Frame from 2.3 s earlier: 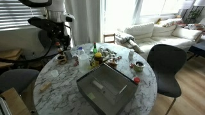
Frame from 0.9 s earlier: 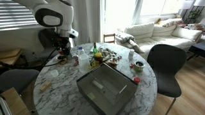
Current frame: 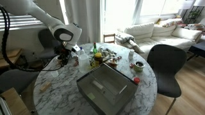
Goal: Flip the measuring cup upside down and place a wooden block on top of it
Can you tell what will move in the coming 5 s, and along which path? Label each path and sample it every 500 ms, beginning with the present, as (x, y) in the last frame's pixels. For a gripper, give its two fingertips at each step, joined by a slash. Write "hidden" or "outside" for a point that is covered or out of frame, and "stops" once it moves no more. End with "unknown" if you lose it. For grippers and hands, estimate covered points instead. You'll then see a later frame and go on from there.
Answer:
small translucent measuring cup: (55, 73) (55, 73) (55, 73) (55, 73) (55, 73) (55, 73) (55, 73) (55, 72) (55, 71) (55, 69) (56, 69)
gripper: (62, 67)/(60, 60) (57, 71)/(56, 64) (54, 74)/(53, 67) (53, 75)/(53, 68) (52, 75)/(53, 70) (53, 75)/(55, 70) (53, 75)/(55, 70) (53, 76)/(54, 72) (54, 75)/(56, 72) (53, 72)/(55, 70) (52, 70)/(55, 70)

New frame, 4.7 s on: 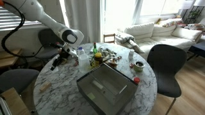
small translucent measuring cup: (55, 68) (57, 69) (63, 72) stops
gripper: (52, 70)/(55, 69) (55, 71)/(57, 71) (62, 73)/(64, 71) (62, 74)/(63, 70) (60, 73)/(60, 66) (58, 68)/(56, 60) (59, 69)/(57, 62) (60, 69)/(59, 62) (61, 70)/(60, 62) (64, 71)/(63, 63) (61, 73)/(61, 66)

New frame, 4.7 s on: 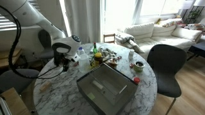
small translucent measuring cup: (63, 70) (62, 72) (62, 73) (61, 74) (61, 74) (61, 74) (61, 74) (61, 74) (62, 74) (62, 74) (64, 71)
gripper: (63, 72)/(63, 64) (59, 74)/(60, 66) (58, 75)/(58, 68) (59, 73)/(59, 66) (55, 75)/(53, 68) (60, 74)/(54, 69) (65, 75)/(57, 72) (67, 74)/(58, 72) (65, 76)/(60, 75) (65, 76)/(61, 75) (67, 74)/(62, 72)

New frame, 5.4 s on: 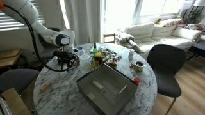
small translucent measuring cup: (65, 67) (66, 66) (66, 65) (66, 66) (66, 68) (65, 69) (65, 69) (64, 70) (63, 71) stops
gripper: (68, 71)/(63, 70) (70, 67)/(65, 67) (70, 67)/(65, 66) (69, 67)/(64, 66) (69, 69)/(64, 68) (69, 69)/(63, 68) (68, 69)/(63, 68) (67, 71)/(62, 70) (66, 73)/(61, 72) (65, 76)/(57, 73) (59, 79)/(50, 74)

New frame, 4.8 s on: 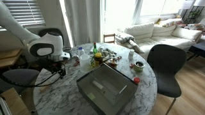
wooden block: (45, 87) (45, 87) (45, 87) (45, 87) (47, 86) (51, 79) (58, 69) (61, 67) (62, 68) stops
gripper: (62, 78)/(54, 74) (53, 81)/(44, 76) (49, 85)/(40, 79) (50, 87)/(43, 82) (49, 87)/(47, 85) (55, 80)/(52, 79) (61, 71)/(58, 69) (64, 68)/(62, 66) (64, 69)/(61, 68) stops

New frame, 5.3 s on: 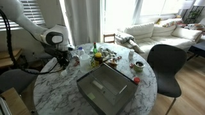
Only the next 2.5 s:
gripper: (65, 70)/(62, 68) (65, 70)/(62, 68) (65, 69)/(62, 68) (66, 69)/(61, 66) (67, 64)/(60, 60) (66, 58)/(58, 55)

